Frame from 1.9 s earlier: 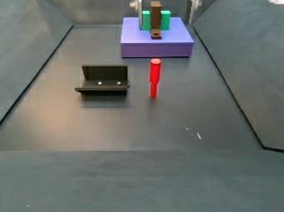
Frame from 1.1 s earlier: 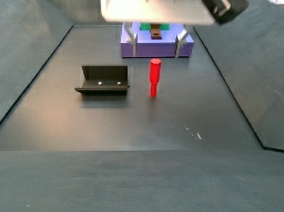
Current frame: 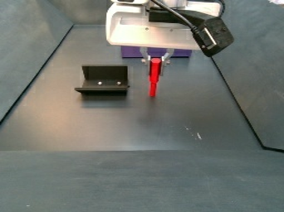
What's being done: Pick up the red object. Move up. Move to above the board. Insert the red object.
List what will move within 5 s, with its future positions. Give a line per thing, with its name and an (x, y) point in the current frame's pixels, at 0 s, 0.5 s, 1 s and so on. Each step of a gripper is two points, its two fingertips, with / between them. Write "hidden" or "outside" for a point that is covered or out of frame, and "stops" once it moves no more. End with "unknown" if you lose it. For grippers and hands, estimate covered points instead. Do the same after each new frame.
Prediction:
red peg: (154, 76) (156, 75) (154, 71) (155, 57) (158, 12) (160, 0) hidden hidden hidden hidden (156, 4)
gripper: (146, 72)/(161, 74) (148, 71)/(164, 72) (145, 67)/(161, 68) (146, 49)/(162, 51) outside outside outside outside outside outside outside

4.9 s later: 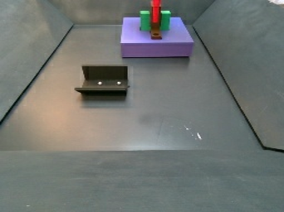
red peg: (156, 4) (156, 5) (157, 7) (157, 9) (156, 14) (156, 17) (157, 16) (158, 17) (157, 19) (157, 24) (156, 28)
gripper: outside (150, 1)/(162, 1) (150, 1)/(162, 1) (150, 2)/(163, 3) (149, 10)/(161, 10) (149, 12)/(161, 12) (151, 10)/(163, 11) (151, 11)/(163, 11) (151, 14)/(163, 15) (150, 20)/(162, 21) (150, 22)/(161, 23)

